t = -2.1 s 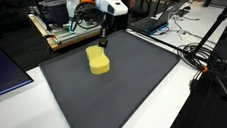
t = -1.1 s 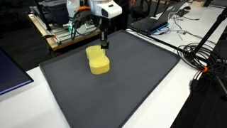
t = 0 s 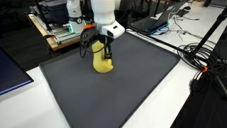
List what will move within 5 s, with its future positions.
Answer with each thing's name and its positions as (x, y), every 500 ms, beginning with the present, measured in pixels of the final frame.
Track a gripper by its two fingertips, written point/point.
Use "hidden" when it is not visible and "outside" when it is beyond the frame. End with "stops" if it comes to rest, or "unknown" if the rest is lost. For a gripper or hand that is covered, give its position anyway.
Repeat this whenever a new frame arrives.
yellow sponge: (101, 58) (102, 57) (103, 57) (102, 57) (102, 57) (98, 59) (95, 58) stops
thin wooden stick: (108, 61) (109, 61) (110, 61) (109, 61) (109, 60) (105, 56) (101, 52) (103, 47) (111, 45) (116, 49) (113, 53)
gripper: (108, 58)/(108, 57) (108, 58)/(108, 57) (109, 59)/(109, 57) (110, 59)/(110, 57) (108, 58)/(108, 56) (105, 54)/(105, 52) (100, 48)/(100, 47) (101, 42)/(101, 41) (114, 39)/(113, 38) (119, 44)/(118, 43) (114, 50)/(114, 48)

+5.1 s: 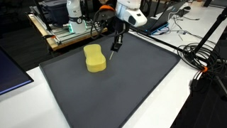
thin wooden stick: (112, 54) (112, 55) (108, 54) (101, 55) (92, 57) (85, 55) (84, 51) (84, 49) (85, 46) (90, 41) (94, 35)
gripper: (114, 50)/(114, 49) (113, 51)/(113, 50) (109, 51)/(110, 50) (100, 52)/(101, 50) (90, 54)/(91, 52) (81, 50)/(82, 49) (80, 46)/(82, 45) (78, 46)/(80, 45) (83, 42)/(84, 41) (88, 36)/(89, 35) (93, 29)/(94, 29)

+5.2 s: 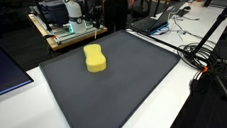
thin wooden stick: (96, 33) (101, 31) (111, 37) (113, 40) (106, 43) (99, 48) (92, 53) (90, 55) (92, 57) stops
gripper: (96, 27)/(97, 27) (104, 25)/(105, 25) (114, 32)/(114, 31) (115, 35)/(116, 34) (107, 37)/(108, 36) (94, 42)/(95, 41) (89, 49)/(90, 47) (89, 51)/(91, 50) (90, 52)/(92, 51) stops

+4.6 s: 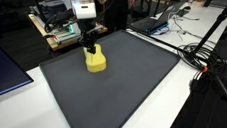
thin wooden stick: (92, 57) (92, 57) (93, 60) (93, 63) (94, 65) (94, 65) (93, 65) (92, 65) (92, 65) (91, 63) (91, 59)
gripper: (91, 53)/(92, 52) (91, 53)/(92, 51) (93, 57)/(94, 56) (94, 62)/(94, 61) (94, 63)/(94, 61) (94, 63)/(94, 62) (93, 64)/(94, 62) (93, 64)/(94, 62) (92, 63)/(93, 62) (91, 62)/(92, 60) (90, 58)/(91, 56)

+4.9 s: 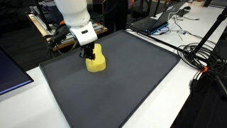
thin wooden stick: (91, 60) (91, 56) (92, 58) (93, 60) (94, 62) (92, 66) (91, 71) (89, 70) (84, 66) (80, 59) (85, 53)
gripper: (90, 59)/(91, 57) (89, 53)/(90, 52) (91, 50)/(92, 48) (92, 53)/(93, 52) (90, 60)/(91, 58) (89, 66)/(91, 64) (85, 68)/(87, 66) (83, 66)/(84, 65) (77, 62)/(79, 60) (73, 54)/(75, 53) (78, 48)/(80, 47)

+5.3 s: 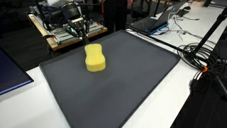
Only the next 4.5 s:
thin wooden stick: (89, 49) (95, 48) (100, 47) (105, 46) (112, 41) (110, 40) (110, 41) (111, 41) (110, 37) (107, 30)
gripper: (85, 43)/(87, 43) (92, 43)/(94, 42) (93, 45)/(94, 44) (105, 40)/(105, 40) (114, 35)/(114, 35) (113, 36)/(112, 35) (113, 38)/(113, 37) (113, 38)/(113, 37) (113, 34)/(113, 33) (108, 25)/(108, 25)

